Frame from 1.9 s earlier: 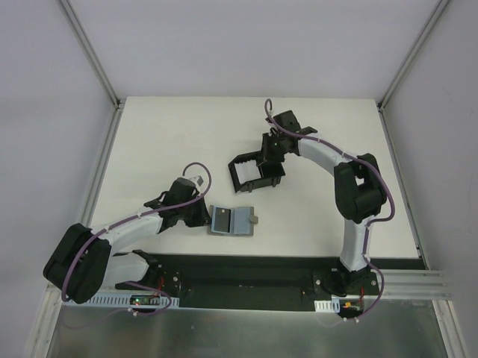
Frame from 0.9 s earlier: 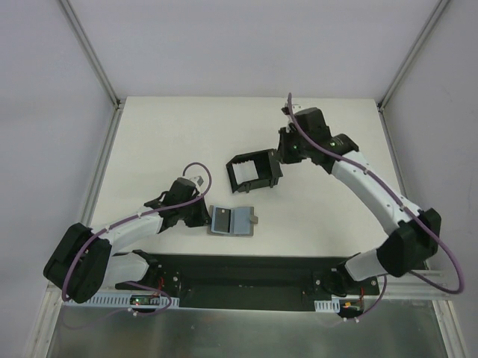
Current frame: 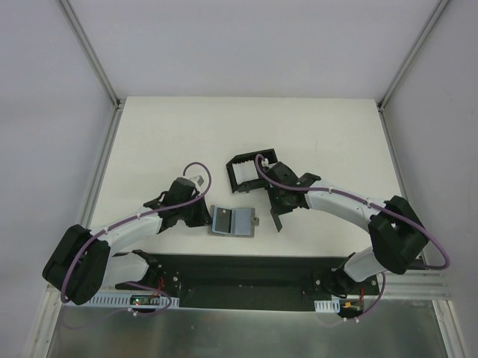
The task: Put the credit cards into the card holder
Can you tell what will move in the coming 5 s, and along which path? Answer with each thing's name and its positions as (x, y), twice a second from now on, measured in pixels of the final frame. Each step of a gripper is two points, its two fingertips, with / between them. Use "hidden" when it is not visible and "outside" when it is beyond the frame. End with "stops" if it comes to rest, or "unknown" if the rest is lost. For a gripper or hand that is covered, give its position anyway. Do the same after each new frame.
black credit card: (276, 219) (276, 219) (268, 219) (250, 219) (253, 221) (245, 221) (245, 220) (248, 218) (247, 221) (239, 221) (227, 220)
robot's right gripper: (275, 213)/(276, 212) (275, 214)/(276, 214) (273, 215)/(273, 215) (250, 217)/(250, 217) (254, 216)/(254, 216) (245, 217)/(245, 217) (235, 216)/(235, 216) (249, 214)/(249, 214) (251, 218)/(251, 218) (238, 217)/(238, 217) (225, 214)/(225, 214)

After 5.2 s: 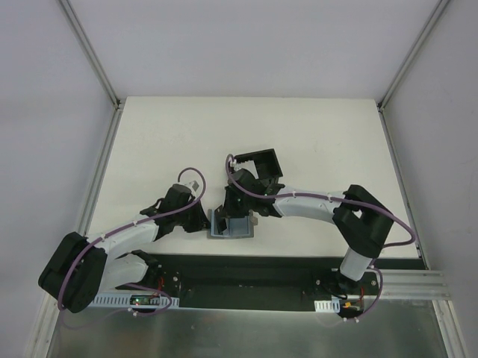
black credit card: (221, 219) (217, 208) (236, 216) (238, 218) (241, 218) (240, 219) (240, 219) (238, 219) (237, 219) (231, 219) (226, 220)
robot's right gripper: (221, 216)/(221, 216) (218, 204)/(218, 204) (239, 216)/(239, 216) (240, 215)/(240, 215) (242, 216)/(242, 216) (239, 215)/(239, 215) (240, 216)/(240, 216) (236, 216)/(236, 216) (239, 217)/(243, 218) (231, 218)/(237, 219) (229, 218)/(231, 218)

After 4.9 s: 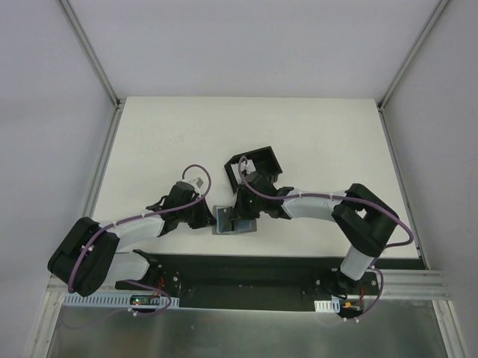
robot's right gripper: (231, 218)/(231, 218) (231, 222)/(234, 222) (229, 226)/(236, 226) (235, 229)/(235, 229) (232, 208)/(245, 206) (244, 159)/(261, 158) (242, 169)/(261, 167) (240, 173)/(258, 172) (243, 171)/(254, 171) (247, 170)/(251, 170) (251, 167)/(251, 167)

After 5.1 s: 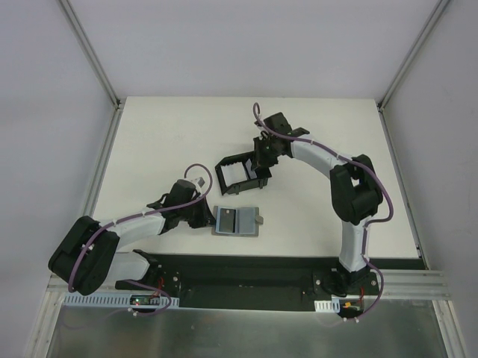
silver credit card with black stripe: (251, 169) (250, 169) (250, 169) (257, 163) (258, 195) (255, 217) (250, 221) (237, 220) (224, 218) (240, 214) (255, 220)
robot's right gripper: (252, 169)/(252, 169) (251, 172)/(252, 172) (250, 173)/(250, 173) (257, 161)/(257, 161) (259, 193)/(259, 193) (255, 214)/(255, 214) (249, 218)/(249, 218) (235, 216)/(235, 216) (218, 215)/(218, 215) (245, 212)/(245, 212) (256, 217)/(256, 217)

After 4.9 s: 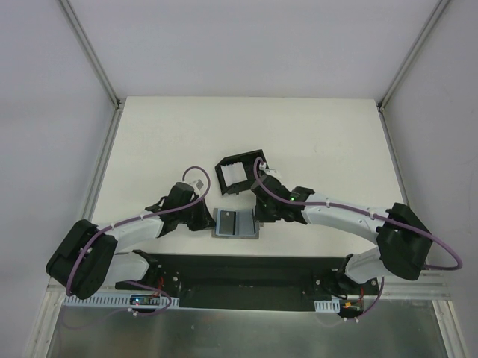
silver credit card with black stripe: (255, 220) (254, 222) (246, 222) (235, 220) (231, 219) (259, 216) (258, 219) (249, 218) (234, 218) (249, 213) (262, 218)
robot's right gripper: (256, 217)/(256, 217) (255, 220)/(255, 220) (246, 219)/(246, 219) (240, 216)/(240, 216) (228, 215)/(228, 215) (261, 213)/(261, 213) (259, 216)/(259, 216) (249, 214)/(249, 214) (237, 216)/(237, 216) (241, 210)/(241, 210) (262, 214)/(262, 214)

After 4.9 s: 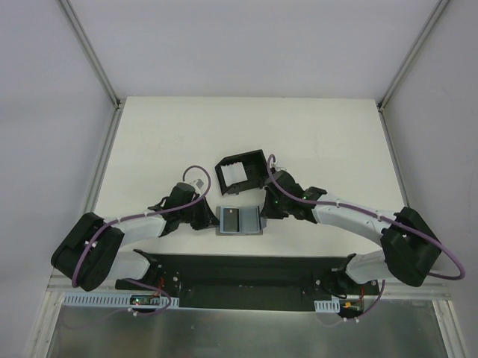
silver credit card with black stripe: (262, 218) (260, 219) (257, 216) (243, 218) (234, 220) (239, 219) (246, 217) stops
robot's right gripper: (262, 214)/(262, 214) (260, 215)/(260, 215) (255, 213)/(255, 213) (243, 215)/(243, 215) (227, 217)/(227, 217) (246, 213)/(246, 213) (246, 212)/(246, 212) (244, 213)/(244, 213) (244, 215)/(244, 215) stops

